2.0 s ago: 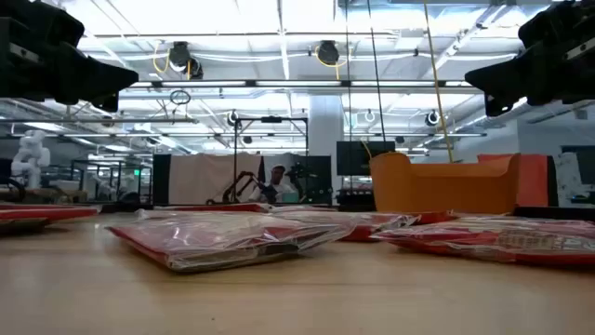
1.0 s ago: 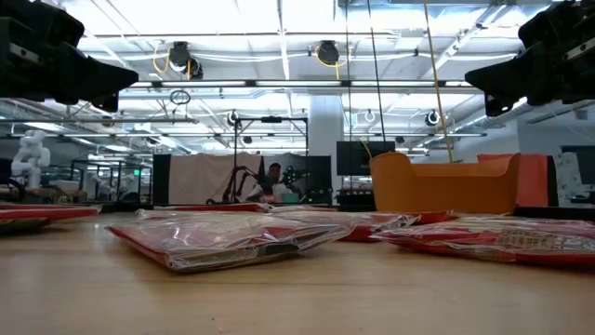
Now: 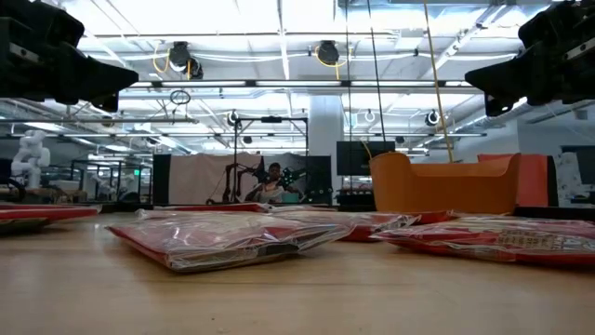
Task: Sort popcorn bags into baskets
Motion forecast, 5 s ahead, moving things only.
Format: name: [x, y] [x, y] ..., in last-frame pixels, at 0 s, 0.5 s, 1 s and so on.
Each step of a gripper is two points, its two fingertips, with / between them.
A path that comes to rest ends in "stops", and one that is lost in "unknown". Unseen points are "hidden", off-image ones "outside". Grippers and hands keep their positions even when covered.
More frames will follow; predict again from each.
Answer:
robot's left gripper: [137, 80]/[135, 79] [137, 79]/[135, 78] [145, 77]/[144, 76] outside outside outside outside outside outside outside outside
robot's right gripper: [468, 83]/[468, 83] [468, 83]/[468, 83] [468, 83]/[468, 83] [468, 83]/[468, 83] [468, 83]/[468, 83] [468, 83]/[468, 83] [468, 83]/[468, 83] [468, 83]/[468, 83] [466, 33]/[466, 33] outside outside

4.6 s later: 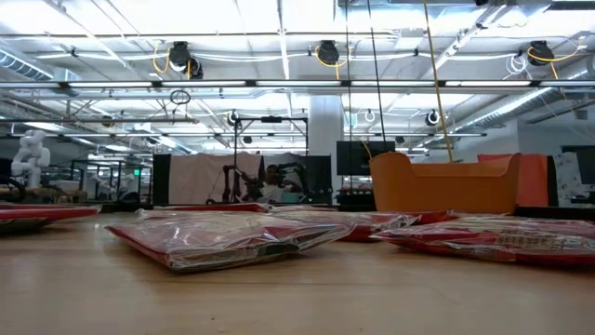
red popcorn bag: [212, 208] [212, 208] [212, 208] [212, 208] [212, 208] [212, 208] [213, 208] [219, 195] [234, 129] [250, 62] [254, 27]
robot's left gripper: outside [238, 12]/[239, 11] [188, 108]/[190, 107] [157, 161]/[162, 161] [150, 174]/[169, 178] [154, 194]/[175, 199] [164, 215]/[180, 220] [181, 223]/[184, 224] [207, 168]/[207, 168] [233, 76]/[233, 76] [252, 29]/[252, 29]
robot's right gripper: outside outside [394, 16]/[394, 16] [394, 16]/[394, 16] [396, 18]/[396, 18] [404, 19]/[404, 19] [404, 19]/[404, 19] [404, 19]/[404, 19] [402, 24]/[402, 24] outside outside

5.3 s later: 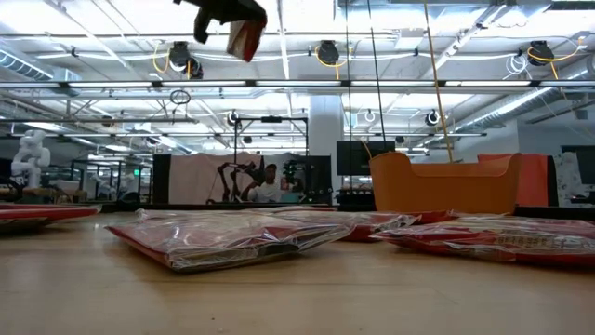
red popcorn bag: [246, 34] [310, 15] [331, 32] [344, 43] [348, 51] [371, 69] [415, 94] [437, 112] [454, 129] [471, 146] [466, 112]
robot's left gripper: [267, 12]/[267, 12] outside [368, 7]/[368, 7] [367, 23]/[367, 23] [367, 25]/[368, 23] [343, 35]/[357, 19] [296, 77]/[310, 67] [285, 89]/[299, 79] [282, 94]/[295, 84] [298, 83]/[308, 72] [292, 89]/[299, 78]
robot's right gripper: outside outside outside/[354, 6] [336, 24]/[349, 39] [344, 40]/[348, 44] [375, 60]/[378, 62] [415, 86]/[418, 87] [448, 132]/[452, 132] [461, 149]/[465, 149] [464, 140]/[468, 140] [461, 107]/[464, 106]

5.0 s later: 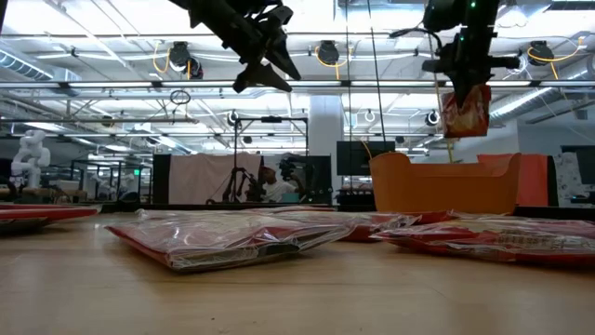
red popcorn bag: [466, 112] [482, 111] [443, 140] [411, 164] [407, 162] [402, 161] [404, 170] [406, 181] hidden hidden hidden
orange basket: [445, 185] [445, 185] [440, 179] [435, 175] [437, 179] [439, 183] stops
robot's left gripper: [292, 89]/[299, 78] [291, 75]/[296, 63] [285, 80]/[288, 69] [259, 101]/[264, 92] [257, 102]/[261, 94] [258, 102]/[262, 93] [258, 102]/[262, 94] [258, 102]/[262, 94] [263, 100]/[267, 92] [263, 100]/[267, 92] [253, 109]/[257, 102]
robot's right gripper: [461, 107]/[464, 106] [478, 106]/[481, 106] [434, 133]/[436, 133] [400, 155]/[402, 156] [398, 147]/[400, 148] [393, 150]/[396, 150] [394, 163]/[397, 163] [394, 174]/[401, 175] [379, 169]/[389, 172] [377, 151]/[388, 155] [380, 90]/[390, 97]

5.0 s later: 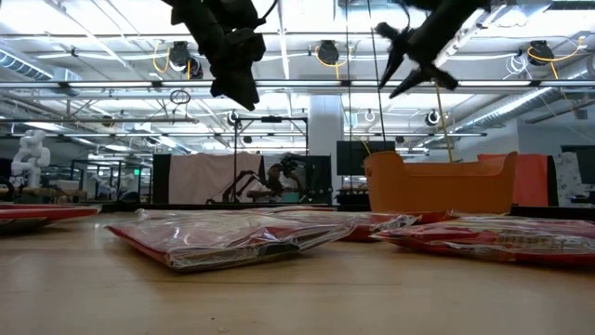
red popcorn bag: [214, 221] [214, 221] [214, 221] [214, 221] [214, 221] [218, 220] [235, 192] [258, 147] [281, 101] [305, 72] [314, 65]
red popcorn bag: [340, 226] [340, 226] [340, 226] [340, 226] [340, 226] [342, 227] [346, 227] [350, 228] [354, 229] stops
robot's left gripper: [253, 109]/[257, 102] [249, 111]/[252, 104] [208, 115]/[212, 105] [141, 154]/[143, 146] [146, 207]/[149, 200] [142, 232]/[144, 230] [168, 214]/[168, 214] [228, 137]/[228, 137] [263, 64]/[263, 64] [279, 40]/[279, 40] [282, 37]/[283, 37]
robot's right gripper: [380, 90]/[390, 97] [415, 74]/[429, 83] [435, 71]/[448, 81] [417, 59]/[427, 76] [435, 52]/[443, 74] [438, 36]/[444, 60] [438, 36]/[443, 60] [381, 18]/[387, 40] outside outside/[324, 13] [311, 15]/[325, 40]

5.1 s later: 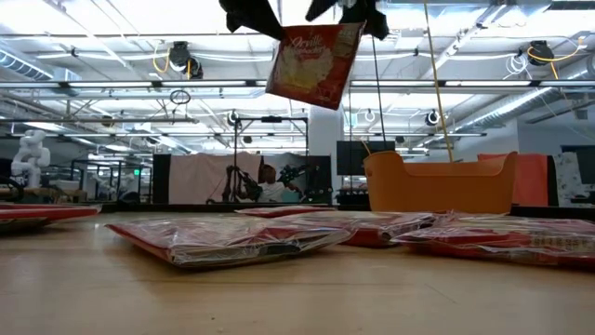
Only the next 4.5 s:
red popcorn bag: [315, 64] [321, 68] [322, 68] [332, 63] [358, 49] [389, 36] [397, 59] [397, 98] [401, 137] [411, 154]
robot's left gripper: [282, 37]/[282, 37] [285, 35]/[285, 34] [284, 37]/[286, 33] [270, 45]/[282, 29] [242, 61]/[252, 54] [232, 71]/[240, 66] stops
robot's right gripper: [311, 25]/[325, 49] [326, 69]/[333, 78] [327, 73]/[329, 75] [345, 72]/[347, 75] [367, 55]/[370, 58] [386, 35]/[389, 38] [395, 63]/[398, 65] [398, 104]/[402, 104] [402, 141]/[407, 142] [406, 157]/[411, 157]

